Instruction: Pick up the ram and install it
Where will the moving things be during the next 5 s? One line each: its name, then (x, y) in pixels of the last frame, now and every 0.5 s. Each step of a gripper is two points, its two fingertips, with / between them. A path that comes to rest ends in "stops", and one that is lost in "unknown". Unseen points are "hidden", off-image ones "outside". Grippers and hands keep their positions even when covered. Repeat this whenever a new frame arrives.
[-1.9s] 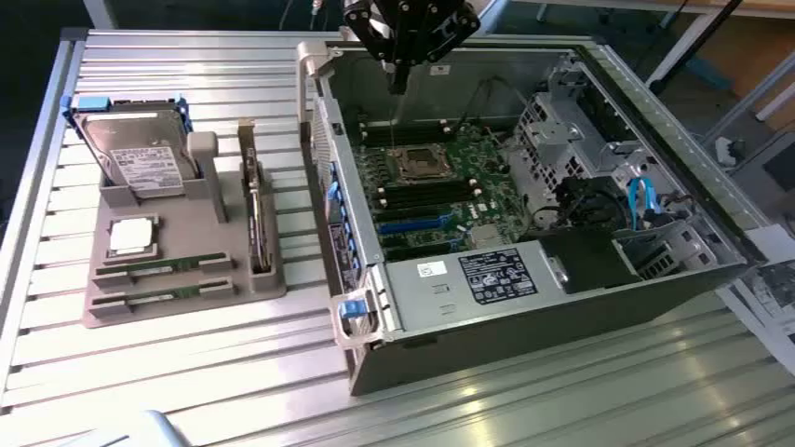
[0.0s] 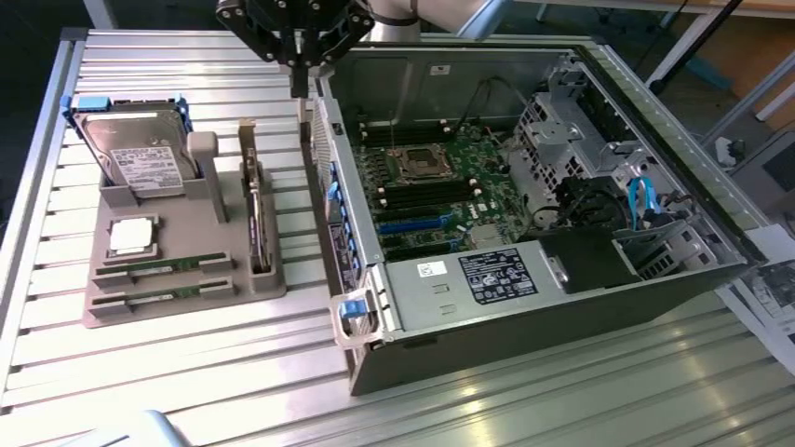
black robot gripper: (296, 98)/(304, 98) (268, 99)/(277, 99) (240, 100)/(249, 100) (212, 102)/(222, 102) (186, 104)/(196, 103) (162, 106)/(171, 106) (146, 114)/(156, 112) (145, 128)/(155, 126) (143, 142)/(154, 140) (142, 156)/(153, 155) (141, 171)/(152, 170)

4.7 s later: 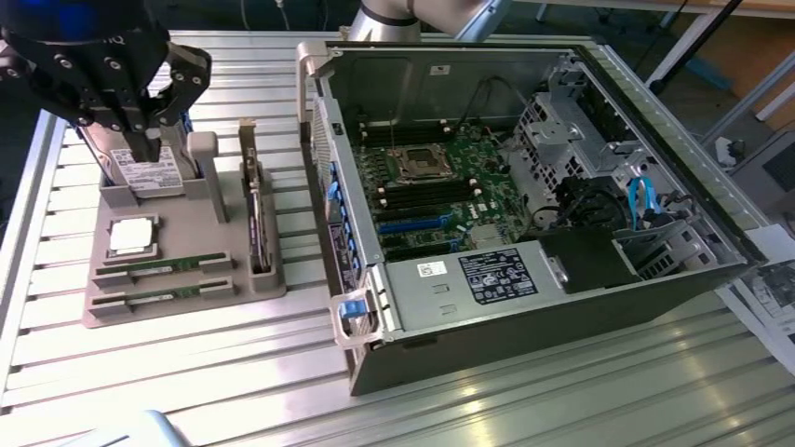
black robot gripper: (142, 161)/(153, 160) (140, 178)/(152, 176) (139, 188)/(152, 186) stops

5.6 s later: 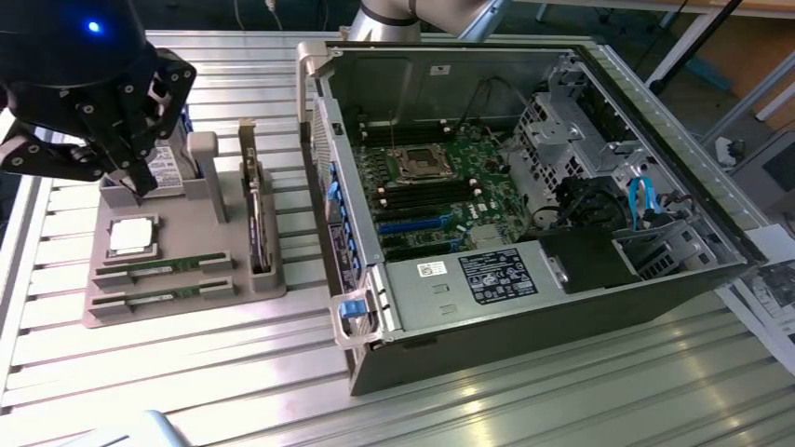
black robot gripper: (142, 195)/(152, 189) (142, 196)/(152, 190) (142, 198)/(150, 191) (141, 199)/(149, 192) (140, 200)/(148, 194) (140, 201)/(146, 194) (138, 204)/(142, 196) (137, 204)/(140, 197) (137, 205)/(139, 197) (136, 207)/(139, 195) (134, 218)/(140, 184)

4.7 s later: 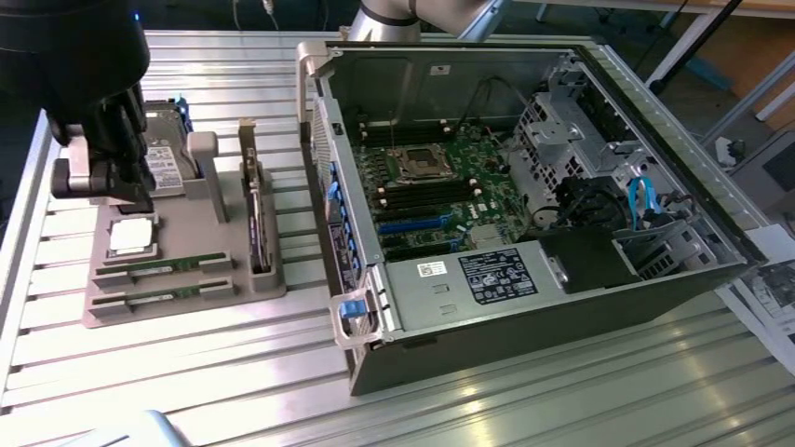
black robot gripper: (135, 211)/(139, 190) (134, 221)/(140, 184) (131, 225)/(138, 189) (133, 233)/(138, 197) (136, 241)/(141, 205) (140, 246)/(145, 210) (144, 252)/(148, 217) (148, 258)/(152, 225) (152, 263)/(155, 230) (155, 267)/(158, 236) (158, 272)/(161, 241)

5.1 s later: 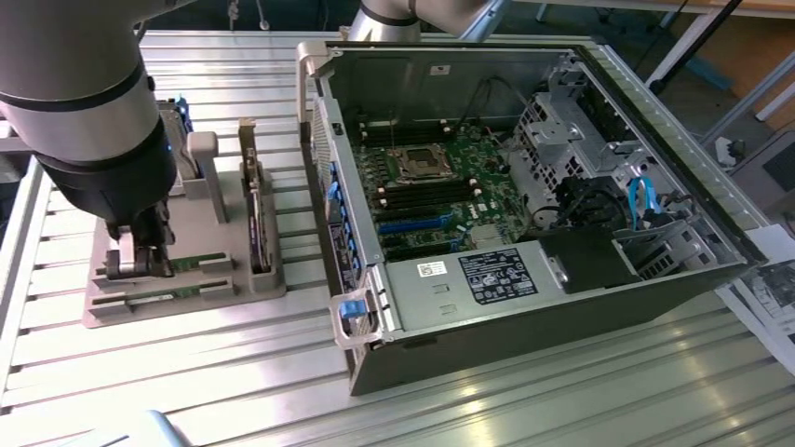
black robot gripper: (159, 273)/(161, 242) (162, 276)/(165, 246) (164, 282)/(166, 252) (166, 287)/(167, 258) (167, 292)/(170, 263) (170, 296)/(172, 268) (172, 300)/(174, 272) (174, 303)/(176, 275) (176, 307)/(178, 279) (173, 306)/(175, 278) (170, 305)/(171, 278)

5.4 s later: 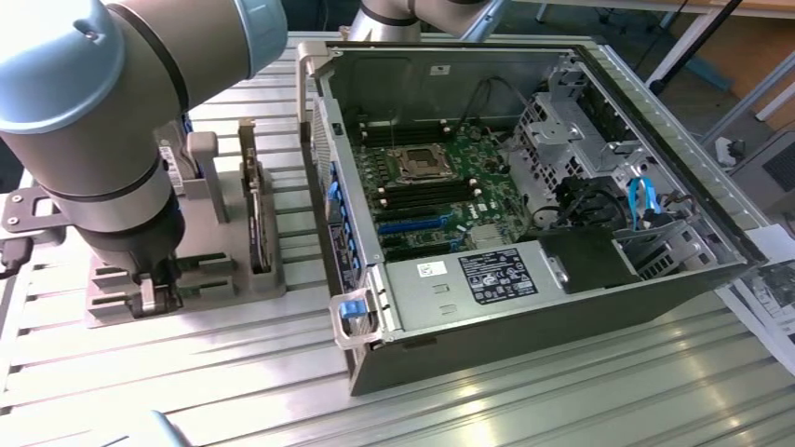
green RAM stick: (161, 294) (161, 294) (161, 294) (161, 292) (161, 290) (161, 289) (159, 285) (156, 281) (153, 276) (148, 269) (143, 263)
black robot gripper: (168, 304)/(169, 277) (166, 303)/(168, 276) (166, 303)/(168, 277) (166, 298)/(168, 285) (166, 293)/(167, 288) (165, 291)/(167, 286) (164, 288)/(165, 283) (162, 283)/(163, 278) (158, 278)/(160, 273) (153, 271)/(155, 266) (149, 266)/(150, 261)

